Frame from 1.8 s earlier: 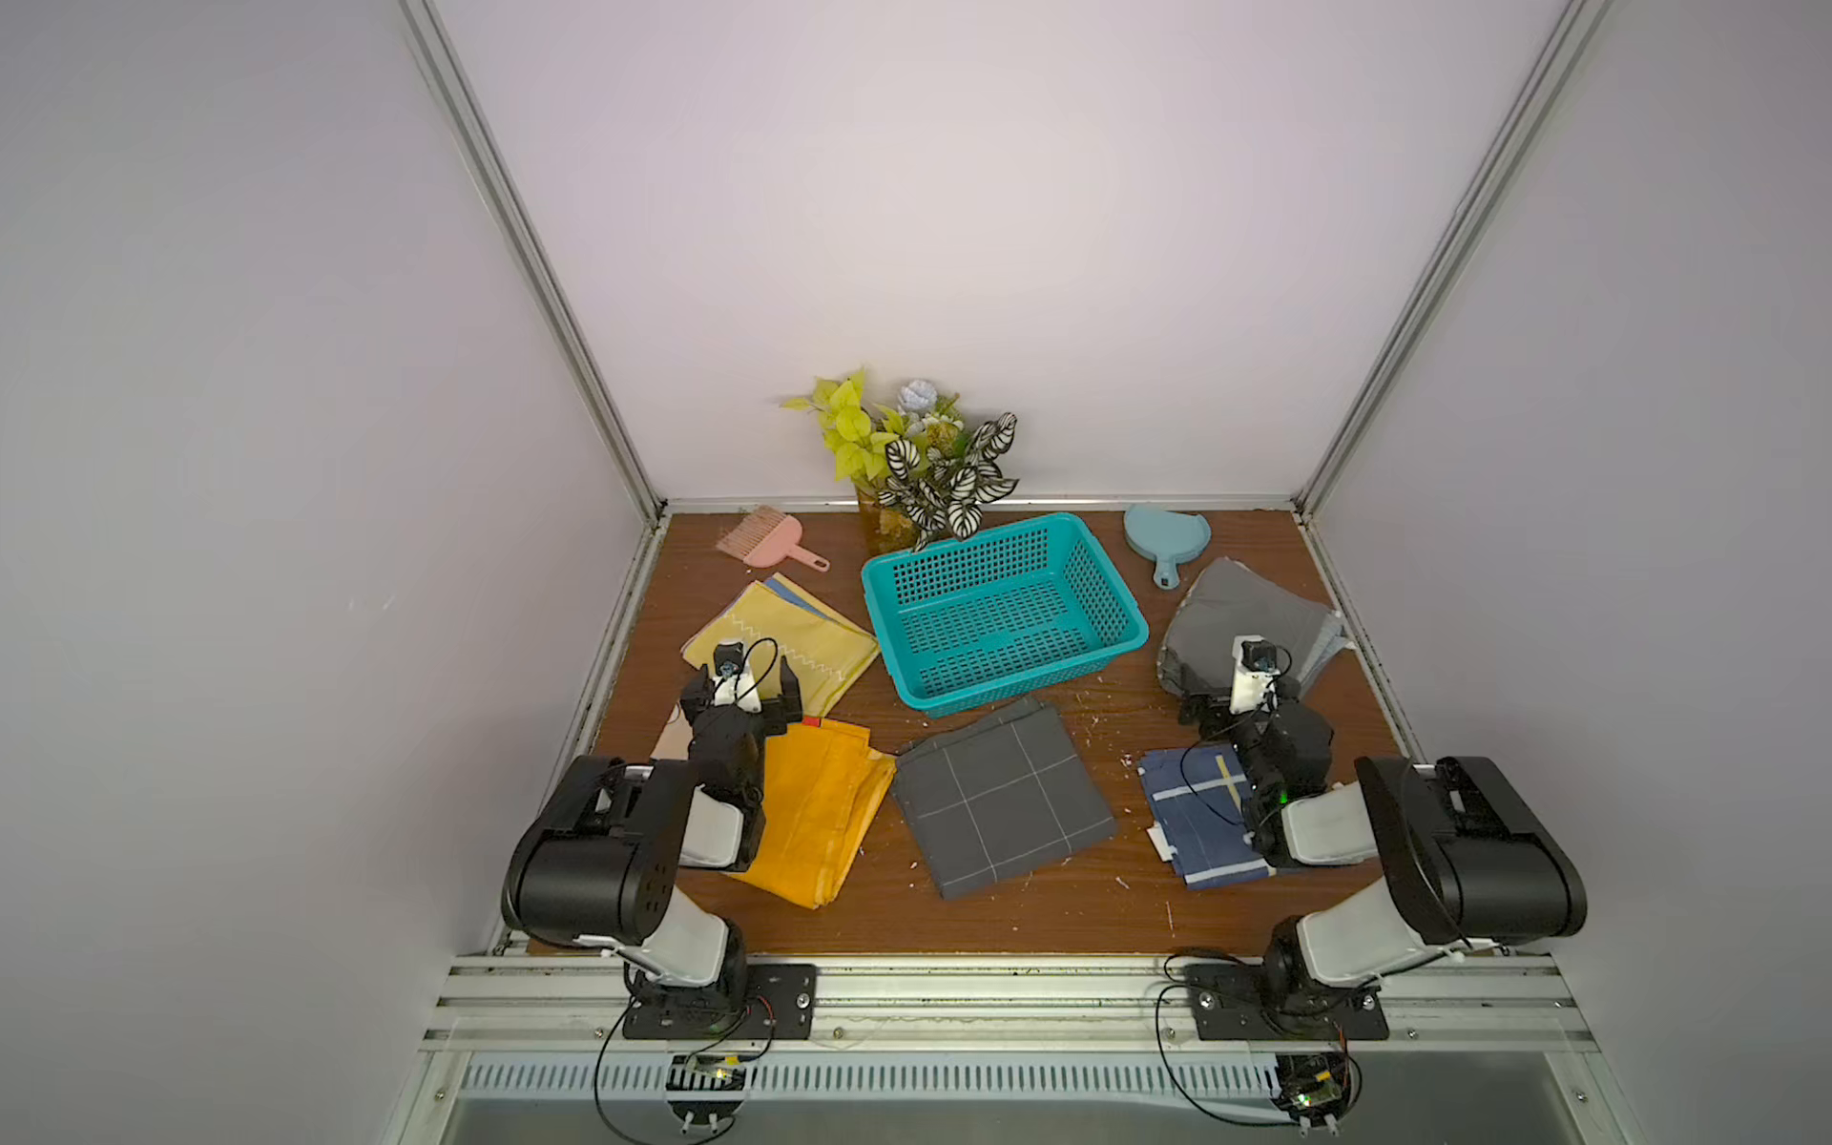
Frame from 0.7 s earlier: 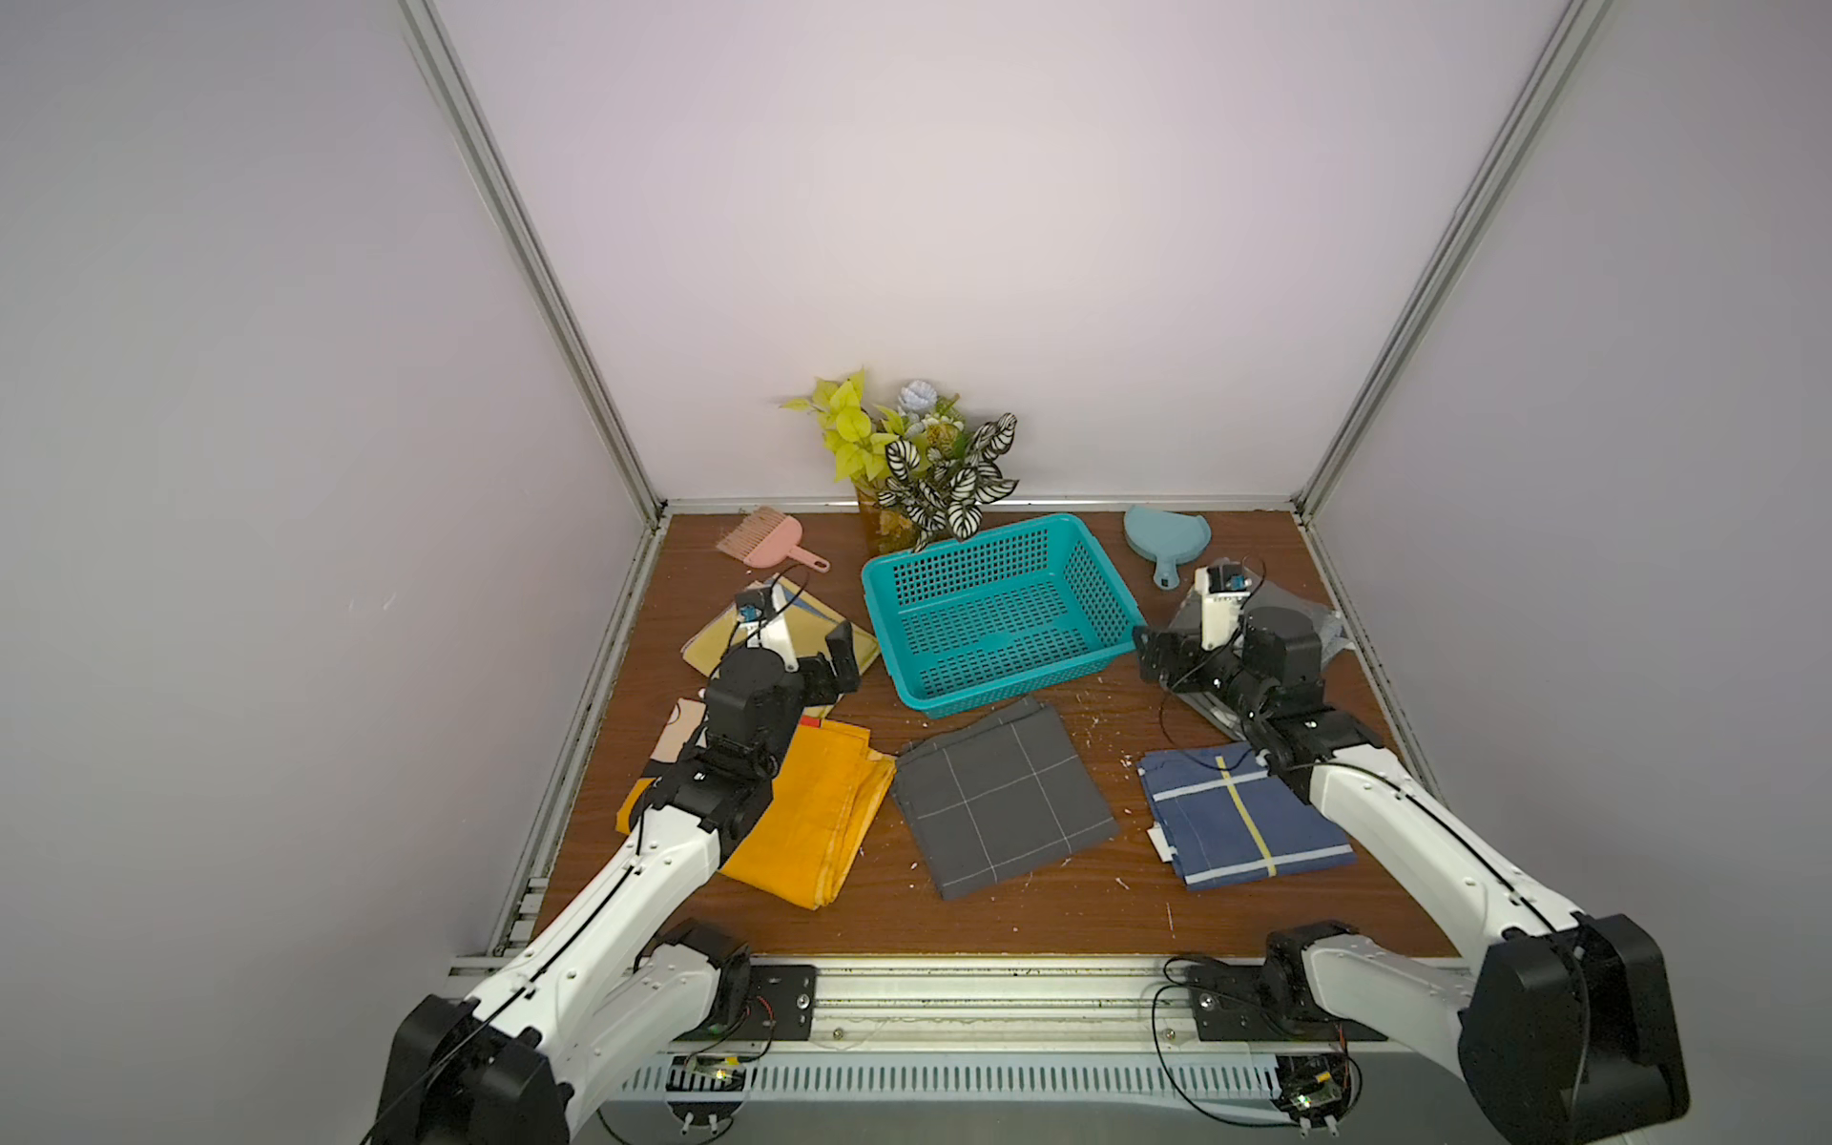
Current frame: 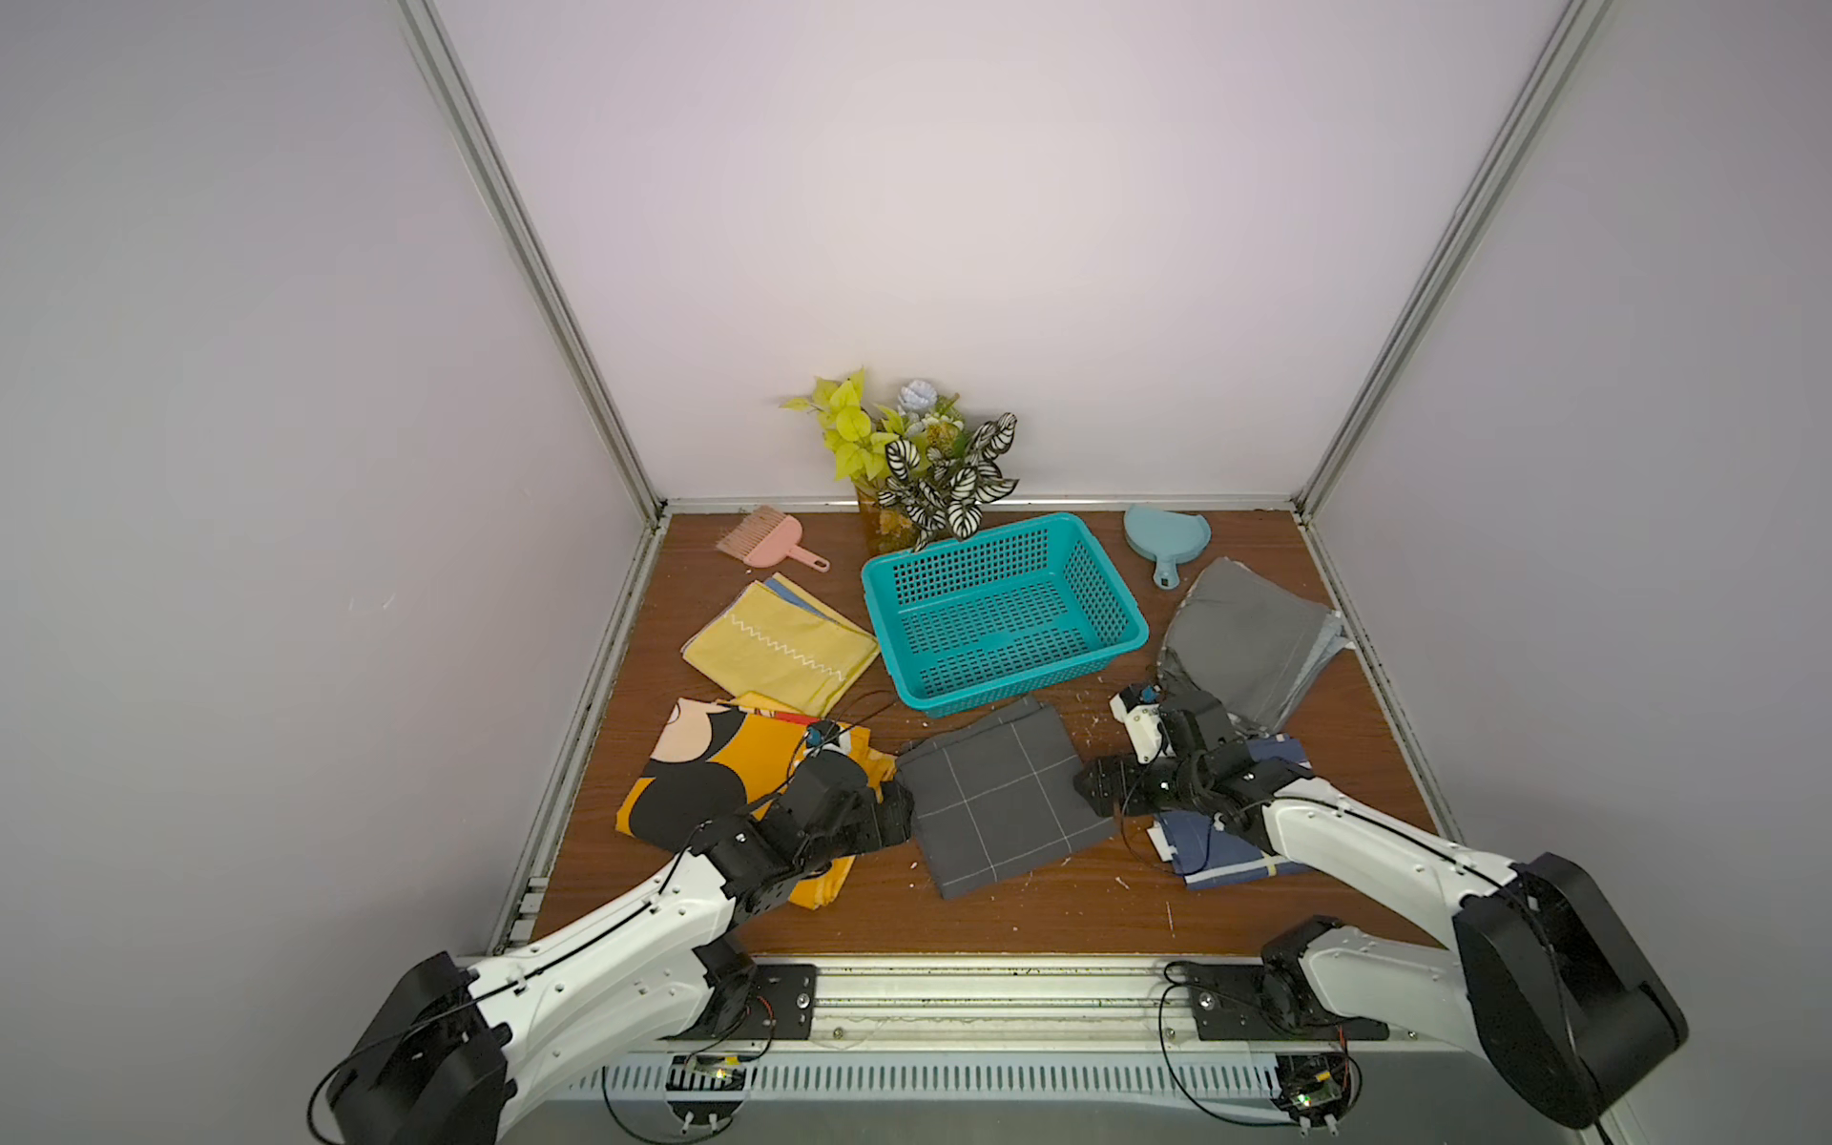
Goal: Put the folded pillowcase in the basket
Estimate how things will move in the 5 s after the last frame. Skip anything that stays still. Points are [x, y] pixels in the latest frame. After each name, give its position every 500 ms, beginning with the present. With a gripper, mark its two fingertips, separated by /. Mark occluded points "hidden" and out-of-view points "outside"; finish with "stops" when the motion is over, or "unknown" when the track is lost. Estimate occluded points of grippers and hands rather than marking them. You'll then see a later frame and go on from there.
dark gray checked pillowcase: [1002, 796] [1002, 796] [1014, 802] [1019, 804] [1027, 808] [1049, 797] [1071, 719] [1016, 615] [1011, 604] [999, 622] [993, 627]
robot's left gripper: [846, 813]/[911, 800] [871, 819]/[935, 807] [900, 818]/[962, 808] [935, 809]/[995, 801] [971, 819]/[973, 818] [1003, 806]/[1006, 806] [1069, 725]/[1071, 725] [989, 615]/[991, 615] [958, 609]/[960, 610] [940, 629]/[946, 630] [914, 604]/[967, 608]
robot's right gripper: [1073, 781]/[1124, 775] [1052, 786]/[1080, 780] [1087, 795]/[1088, 795] [1091, 800]/[1093, 800] [1090, 800]/[1091, 799] [1093, 785]/[1094, 785] [1089, 684]/[1091, 684] [1045, 587]/[1046, 587] [1052, 575]/[1053, 575] [1043, 603]/[1045, 603] [1029, 582]/[1070, 573]

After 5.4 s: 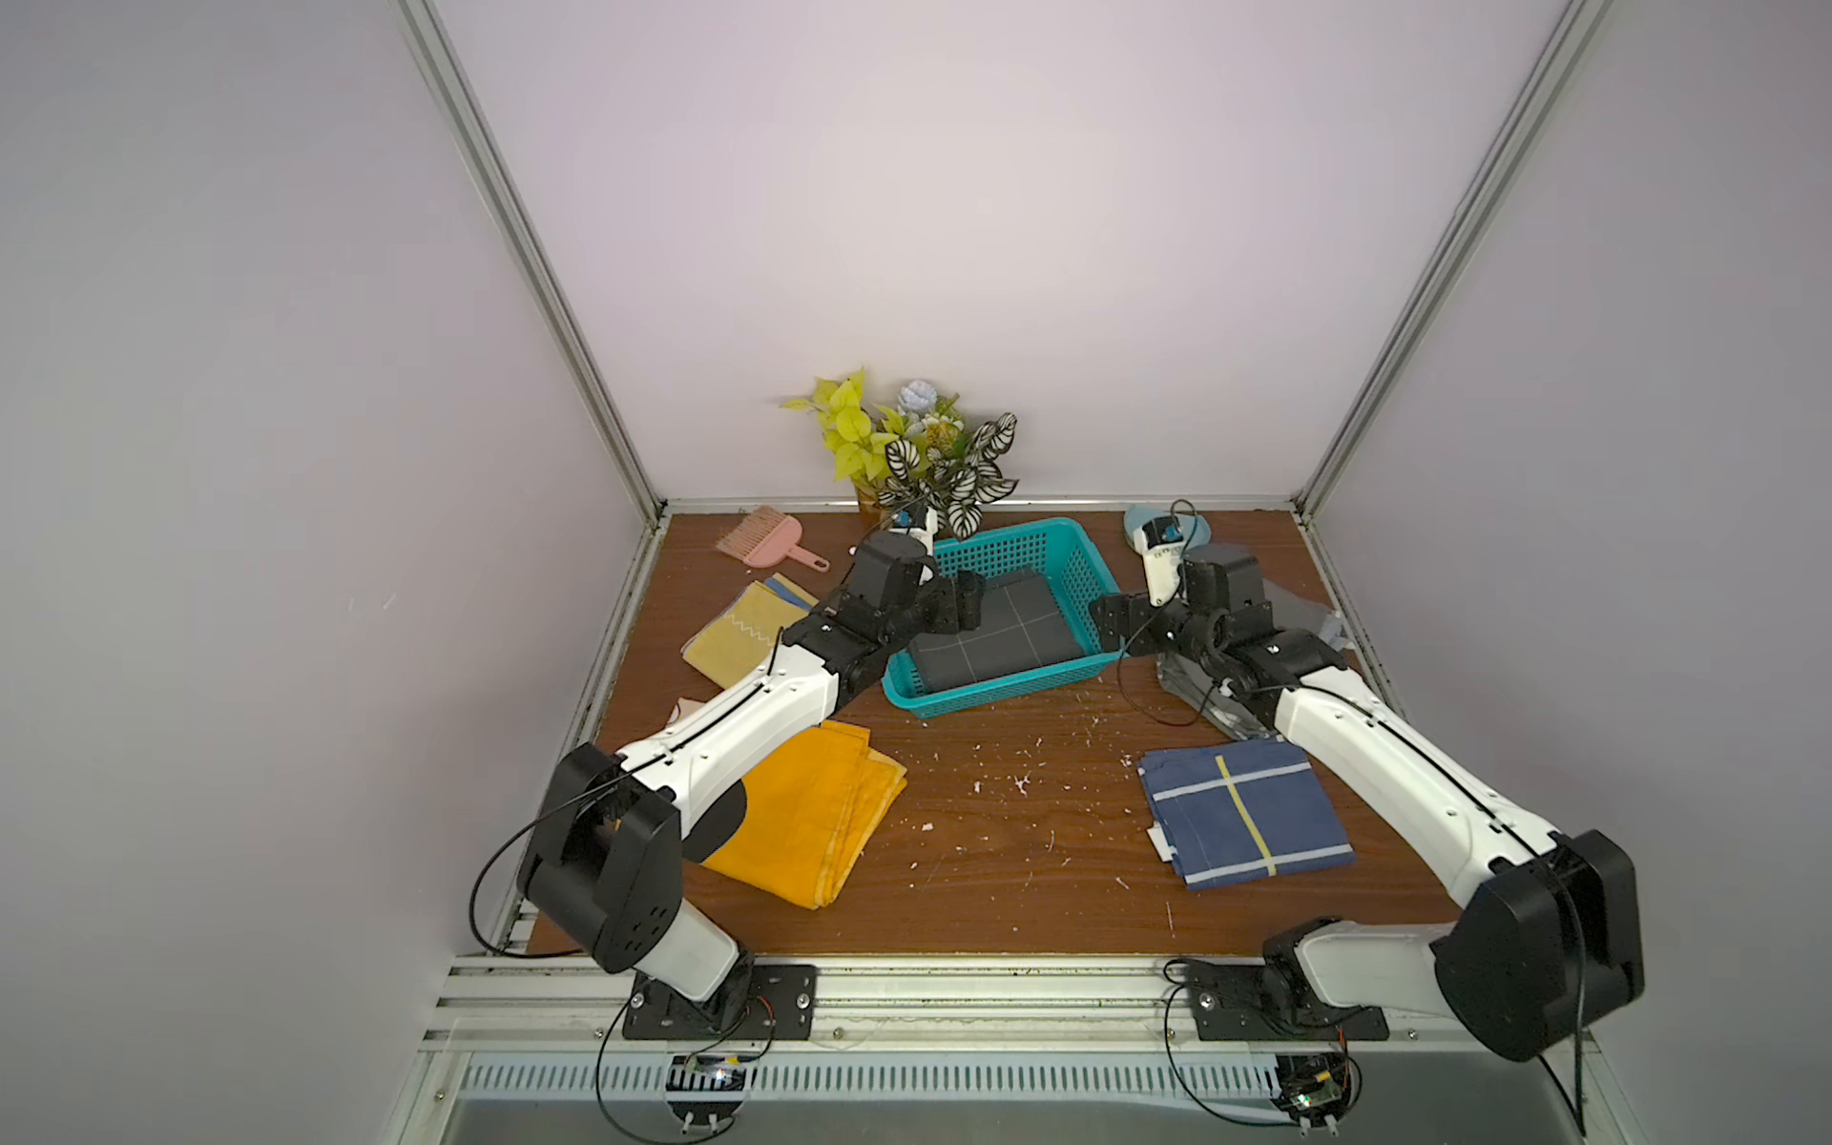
navy striped pillowcase: [1245, 813] [1245, 813] [1218, 811] [1163, 813] [1092, 818] [1109, 812] [1115, 810] [1112, 807] [1085, 799] [1065, 797] [1062, 788]
robot's left gripper: [930, 580]/[986, 582] [945, 685]/[1007, 690] [939, 699]/[1003, 704] [939, 716]/[1007, 720] [959, 767]/[1030, 774] [984, 818]/[1052, 821] [1034, 827]/[1095, 826] [1045, 833]/[1046, 833] [1000, 800]/[1001, 800] stops
robot's right gripper: [1092, 603]/[1154, 593] [1133, 760]/[1197, 763] [1141, 774]/[1162, 777] [1088, 789]/[1088, 789] [1005, 788]/[1043, 794] [1082, 728]/[1142, 737] [1111, 743]/[1172, 755] [1115, 757]/[1176, 769] [1109, 763]/[1167, 773] [1090, 772]/[1120, 774] [1108, 780]/[1109, 780]

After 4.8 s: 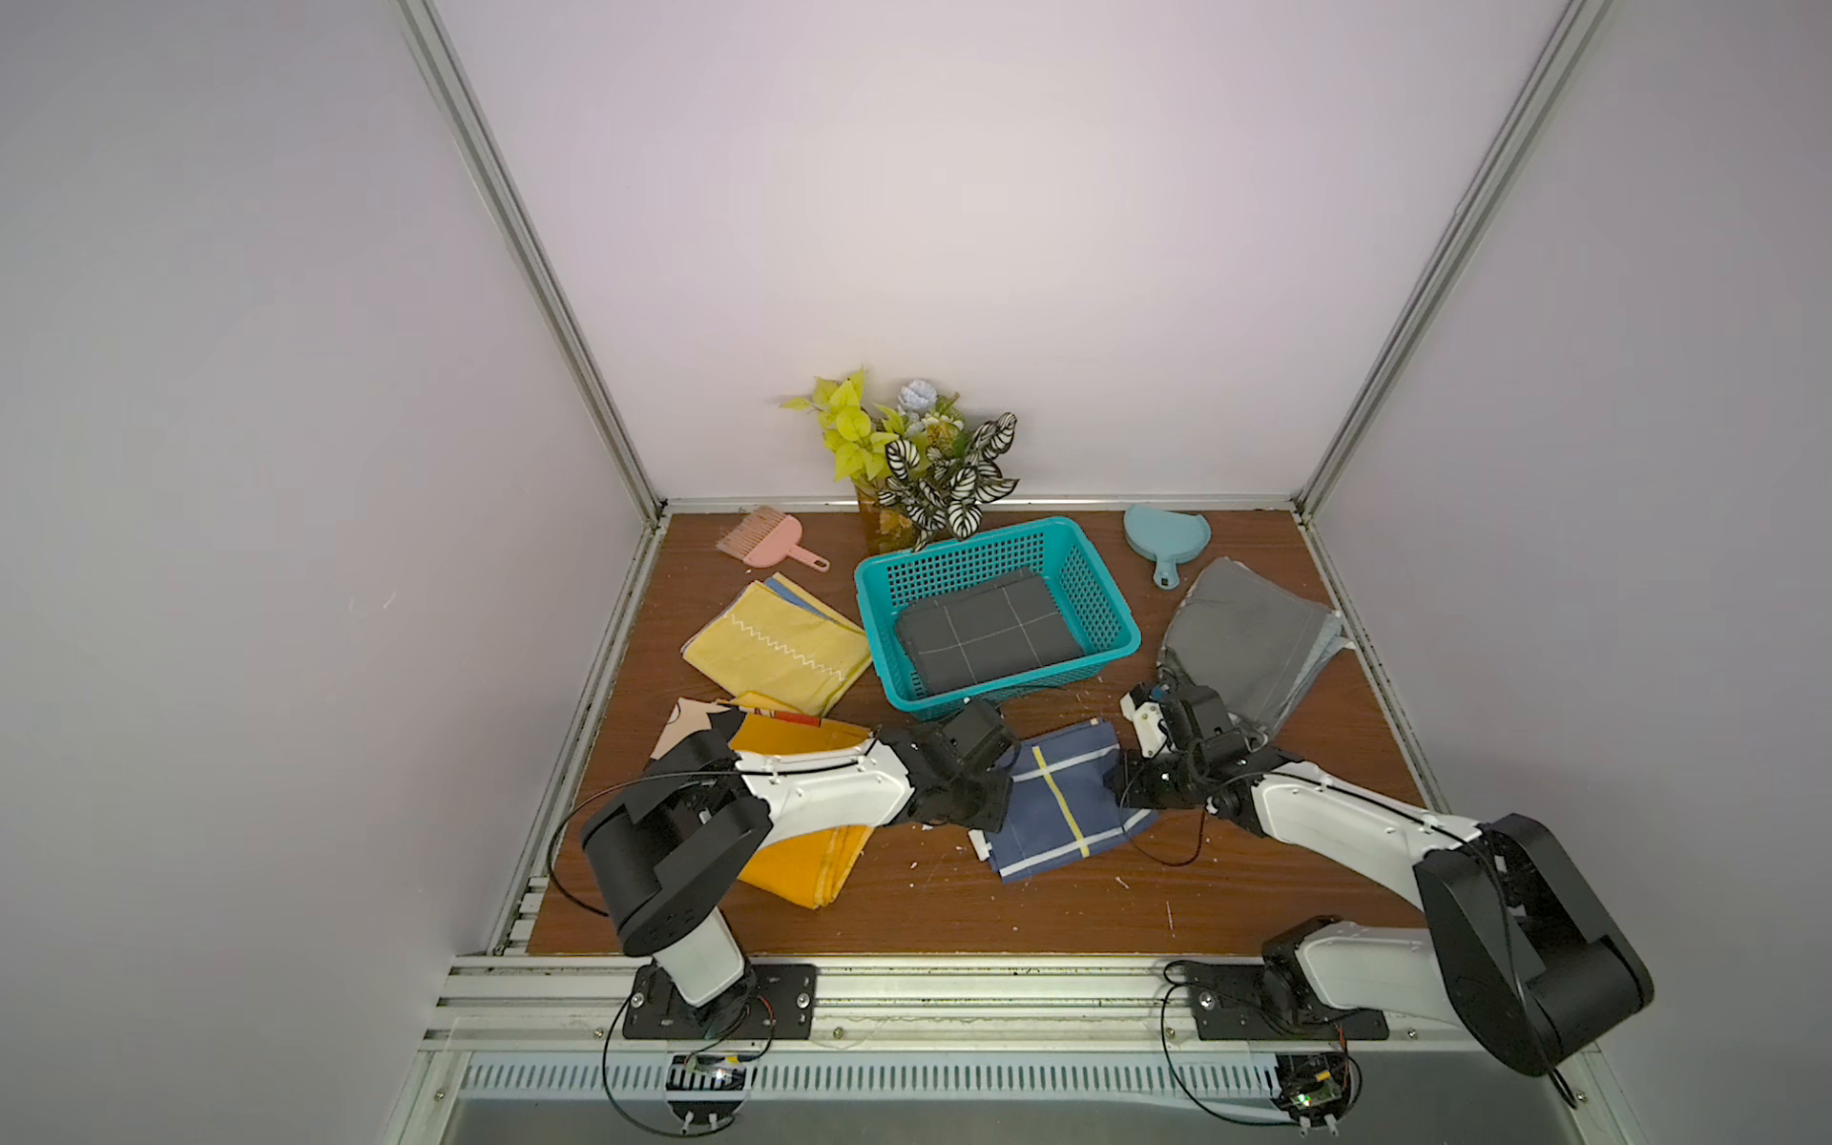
navy striped pillowcase: [1062, 799] [1062, 776] [1052, 692] [1018, 631] [995, 615] [988, 630] stops
plain gray pillowcase: [1248, 647] [1248, 647] [1248, 647] [1248, 647] [1248, 647] [1248, 647] [1248, 647] [1248, 648] [1247, 655] [1232, 679] [1180, 745]
robot's left gripper: [994, 807]/[995, 808] [1046, 786]/[1048, 786] [1064, 705]/[1065, 705] [957, 607]/[959, 607] [942, 610]/[944, 610] [893, 596]/[960, 597] [860, 650]/[927, 644] [852, 655]/[914, 642] [860, 650]/[922, 638] [867, 625]/[929, 617] [855, 630]/[918, 620]
robot's right gripper: [1103, 781]/[1104, 781] [1094, 751]/[1095, 751] [1088, 660]/[1088, 660] [1047, 599]/[1047, 599] [1028, 590]/[1038, 589] [1023, 568]/[1080, 560] [1171, 620]/[1238, 632] [1161, 640]/[1217, 650] [1179, 665]/[1180, 665] [1179, 716]/[1180, 716] [1117, 791]/[1117, 791]

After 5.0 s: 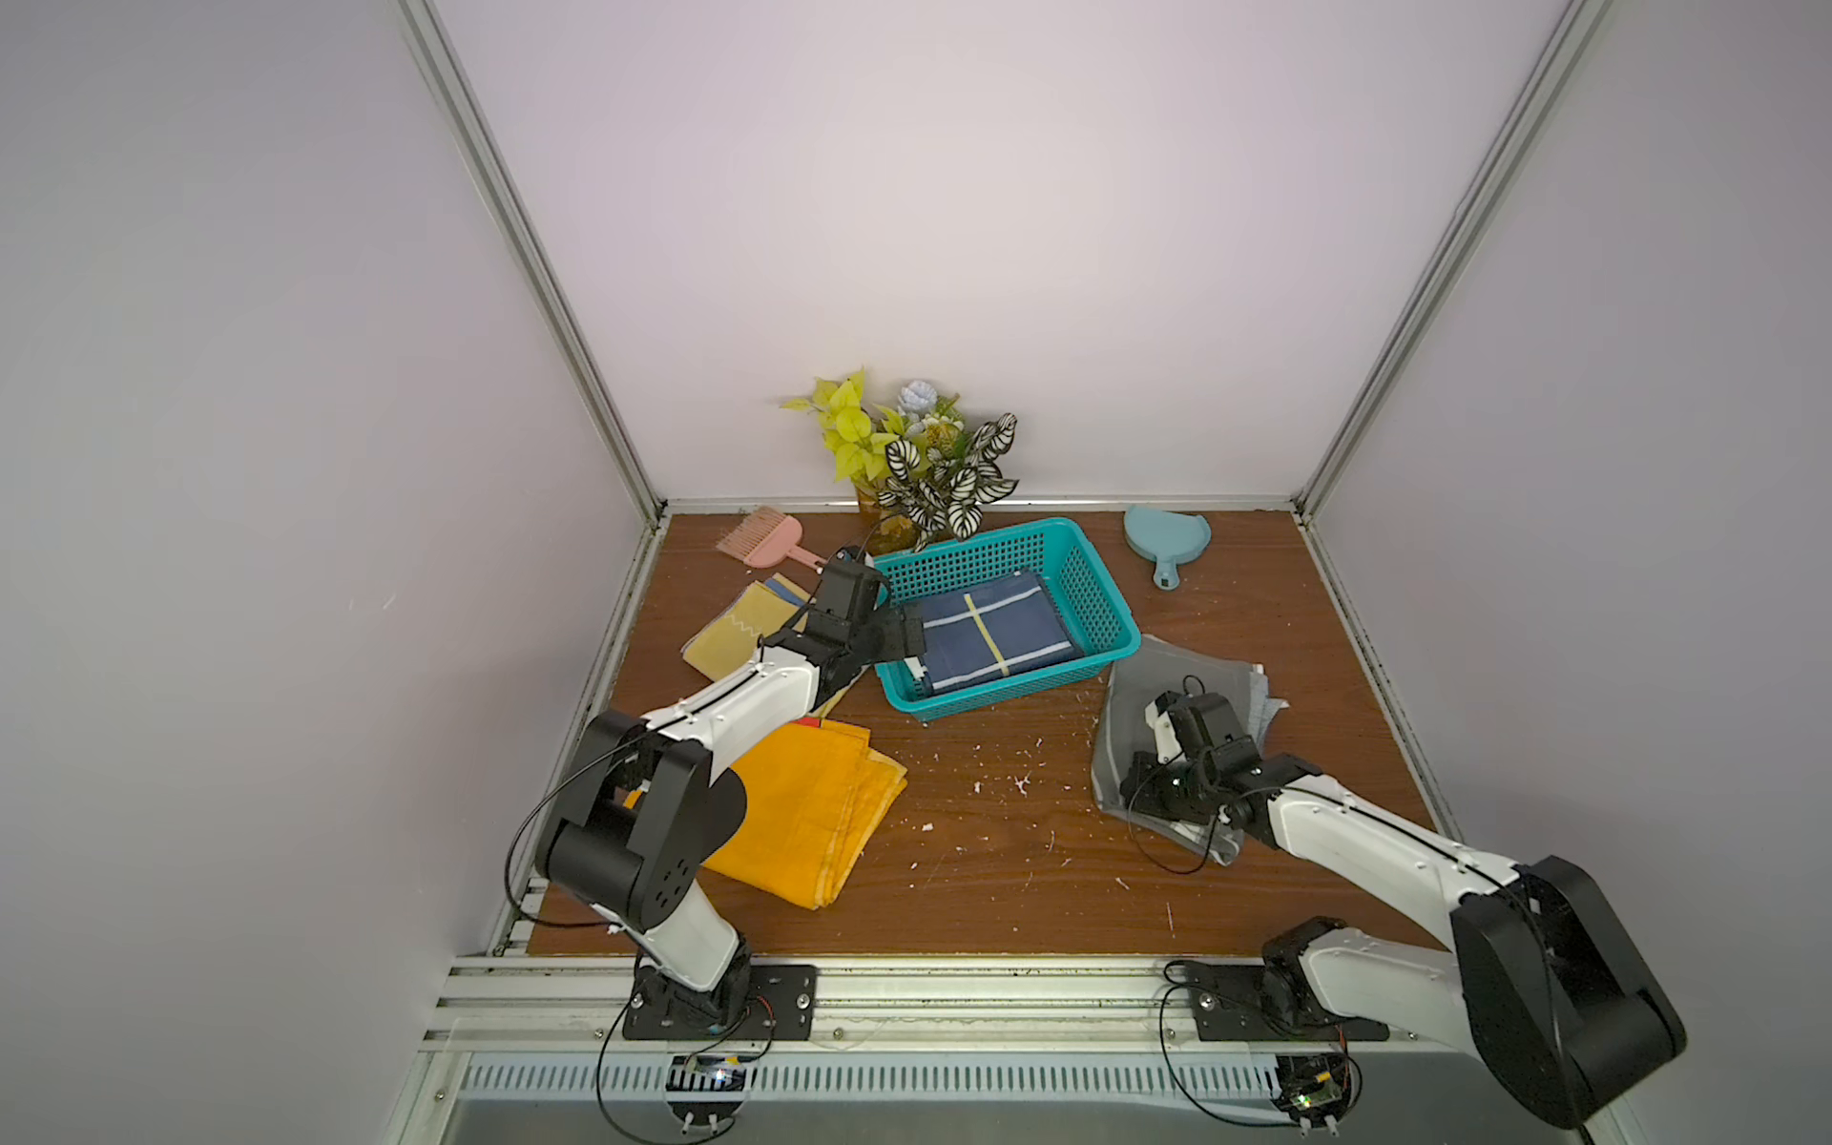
plain gray pillowcase: [1182, 744] [1148, 761] [1148, 761] [1127, 766] [1079, 785] [1076, 790] [1076, 790] [1076, 790] [1079, 819] [1125, 784] [1071, 644]
robot's left gripper: [857, 629]/[920, 620] [842, 633]/[910, 621] [914, 708]/[985, 708] [911, 745]/[982, 744] [891, 773]/[961, 770] [926, 801]/[992, 799] [967, 792]/[1030, 792] [987, 790]/[1027, 791] [1009, 812]/[1011, 812] [1087, 780]/[1089, 780] [1015, 654]/[1016, 654]
robot's right gripper: [1121, 787]/[1121, 787] [1032, 751]/[1079, 759] [1169, 789]/[1169, 789] [1117, 824]/[1119, 824] [1016, 834]/[1026, 834] [1067, 759]/[1129, 768] [1111, 763]/[1175, 775] [1096, 767]/[1136, 773] [1115, 796]/[1118, 797] [1124, 738]/[1127, 738] [1083, 594]/[1087, 594]

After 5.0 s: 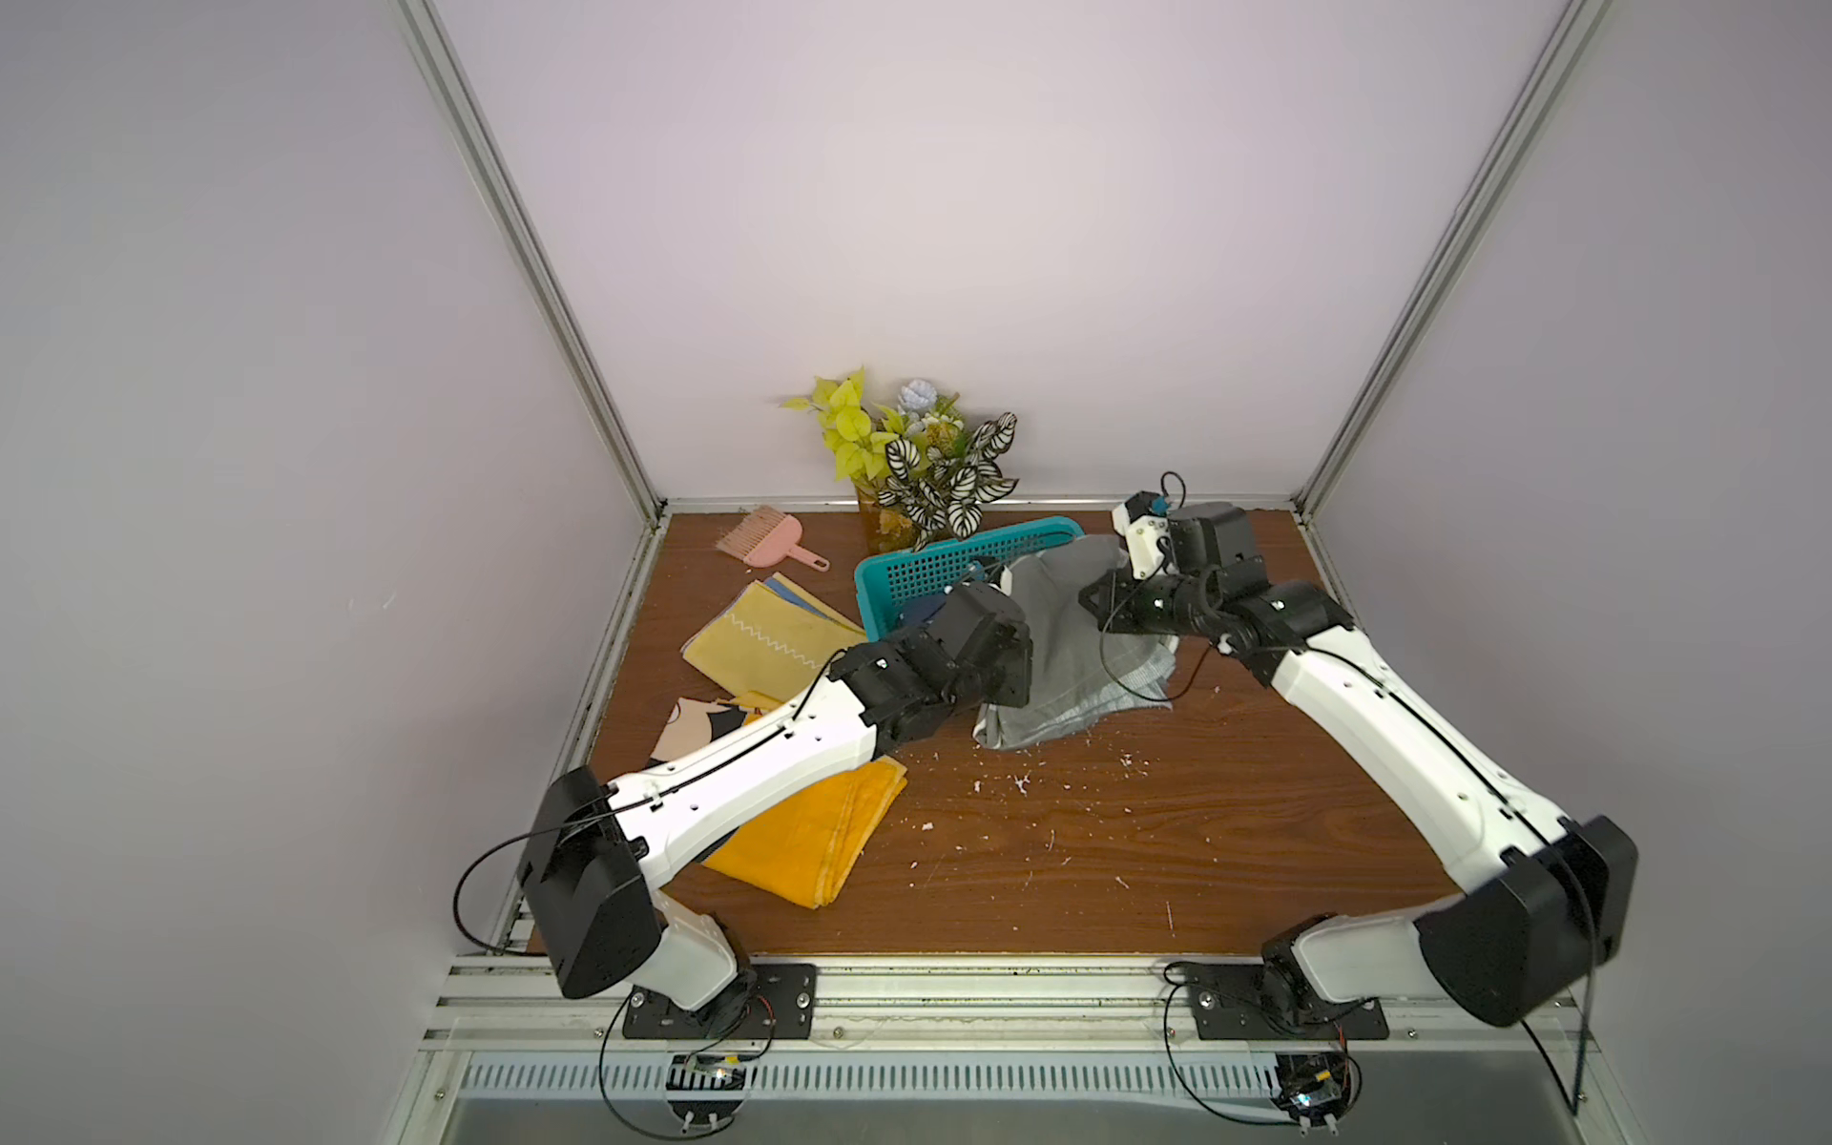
plain gray pillowcase: [1071, 644] [1002, 607] [997, 615] [993, 621] [989, 621] [989, 618] [1011, 604] stops
orange cartoon pillowcase: [767, 796] [767, 796] [767, 796] [767, 796] [767, 796] [767, 796] [767, 796] [767, 796] [823, 794] [942, 790] [1002, 789]
robot's left gripper: [1015, 654]/[1016, 654] [938, 612]/[939, 612] [929, 631]/[935, 631] [885, 618]/[949, 615] [845, 637]/[916, 632] [822, 671]/[891, 661] [816, 687]/[885, 677] [810, 727]/[878, 712] [809, 793]/[857, 778] [986, 774]/[1036, 768] [1000, 781]/[1068, 785]
robot's right gripper: [1083, 594]/[1087, 594] [1019, 554]/[1022, 554] [1013, 580]/[1028, 579] [1024, 558]/[1078, 552] [1097, 574]/[1144, 572] [1103, 586]/[1125, 584] [1132, 597]/[1143, 597] [1119, 614]/[1178, 622] [1131, 631]/[1191, 639] [1133, 669]/[1192, 679] [1115, 732]/[1166, 745]

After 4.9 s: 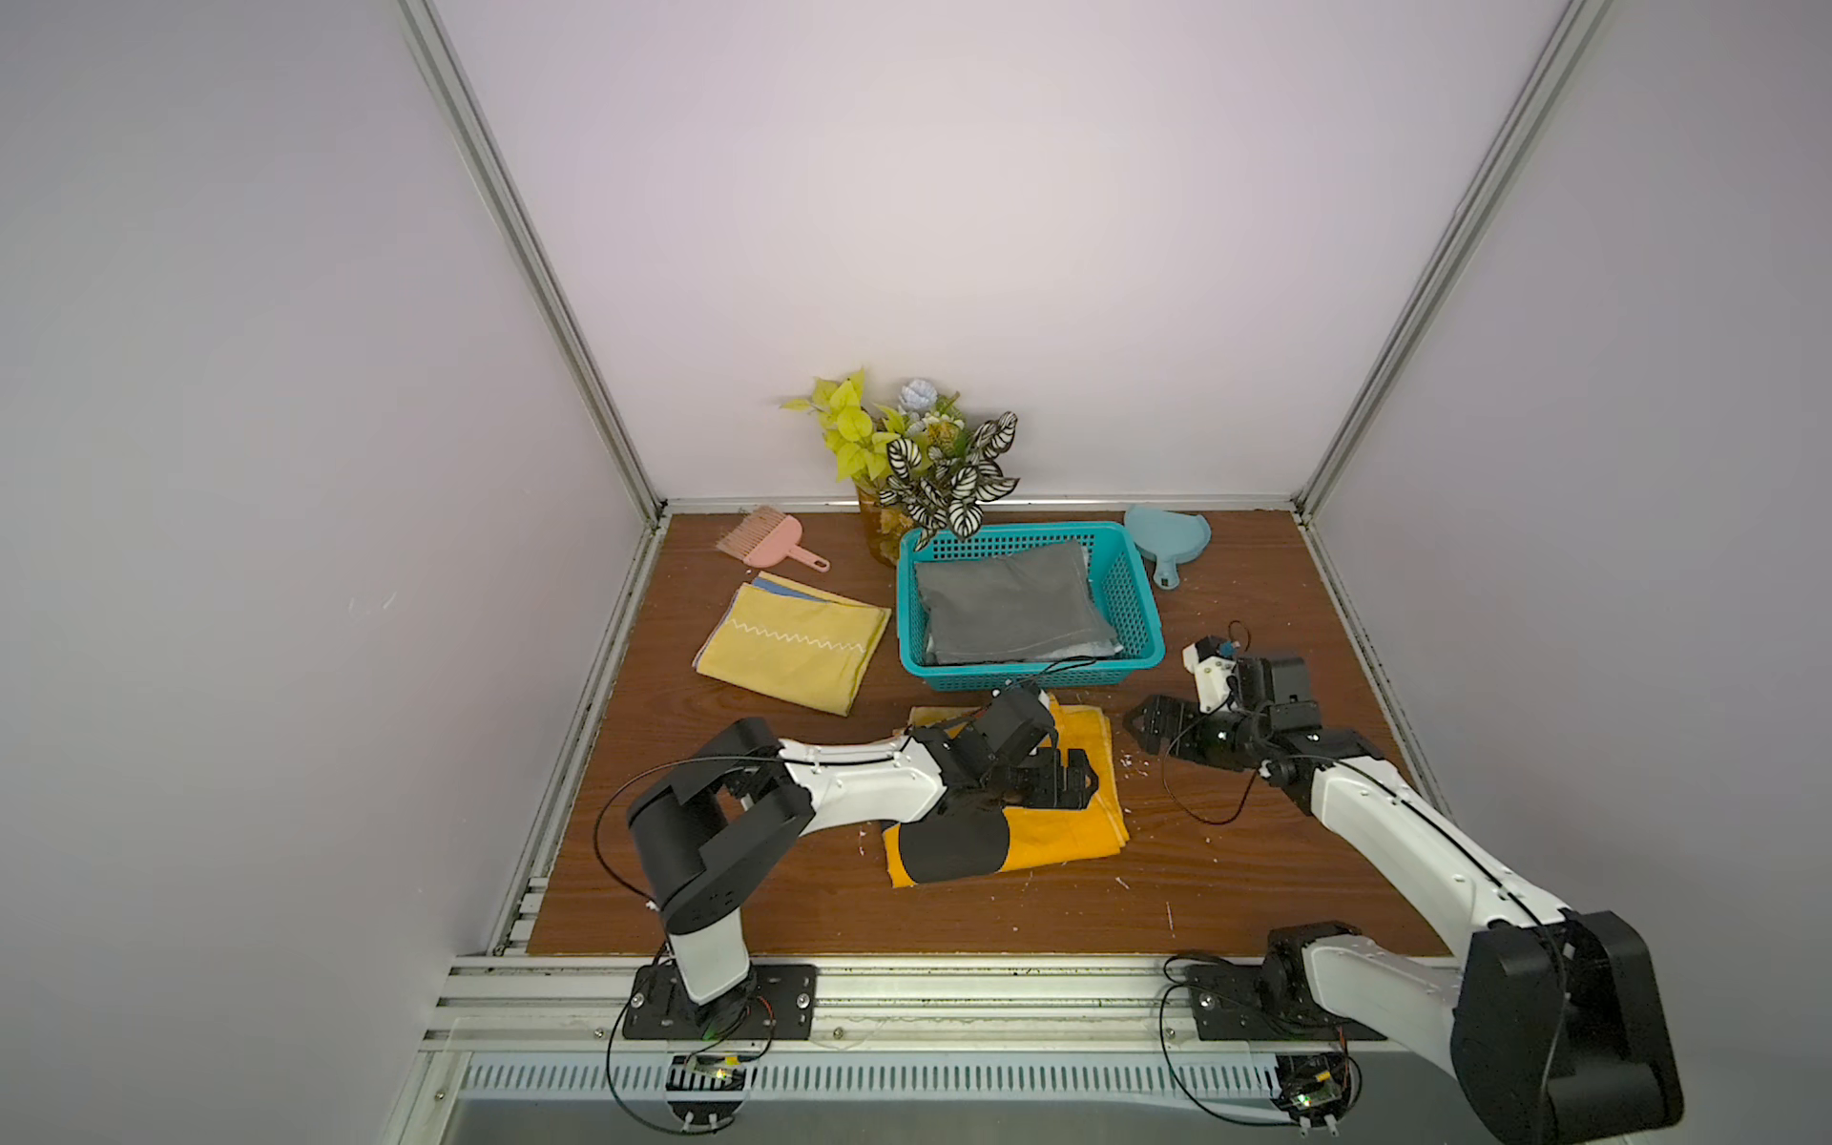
orange cartoon pillowcase: [1002, 790] [1002, 787] [1001, 782] [999, 781] [1015, 784] [1022, 710] [1025, 618] stops
robot's left gripper: [1030, 781]/[1095, 782] [889, 803]/[956, 797] [904, 791]/[969, 787] [942, 789]/[943, 789] [954, 799]/[955, 799] [992, 711]/[994, 711] [974, 620]/[976, 620] [964, 593]/[966, 593] [935, 604]/[982, 604] [972, 573]/[973, 573] [967, 618]/[968, 617]
robot's right gripper: [1123, 718]/[1177, 730] [1078, 768]/[1127, 775] [1043, 780]/[1092, 780] [1066, 790]/[1068, 790] [1063, 783]/[1066, 783] [1056, 691]/[1059, 691] [1071, 593]/[1074, 593] [1070, 562]/[1072, 562] [1062, 584]/[1094, 585] [1073, 558]/[1073, 558] [1067, 615]/[1068, 615]

